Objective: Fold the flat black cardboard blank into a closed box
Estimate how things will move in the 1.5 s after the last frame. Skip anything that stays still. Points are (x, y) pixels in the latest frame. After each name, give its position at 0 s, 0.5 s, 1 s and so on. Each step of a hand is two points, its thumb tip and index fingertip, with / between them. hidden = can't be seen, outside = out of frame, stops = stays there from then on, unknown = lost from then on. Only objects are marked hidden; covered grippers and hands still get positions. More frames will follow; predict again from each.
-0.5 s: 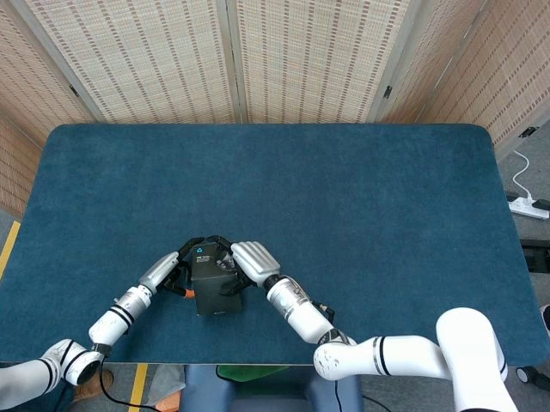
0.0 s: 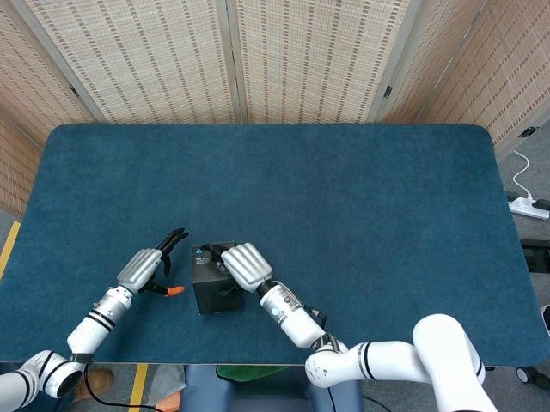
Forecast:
left robot hand: (184, 288)/(188, 233) (186, 288)/(189, 229) (184, 287)/(186, 228) (154, 277)/(152, 220)
right robot hand: (223, 295)/(201, 249) (221, 289)/(204, 268) (220, 287)/(206, 270) (244, 270)/(226, 243)

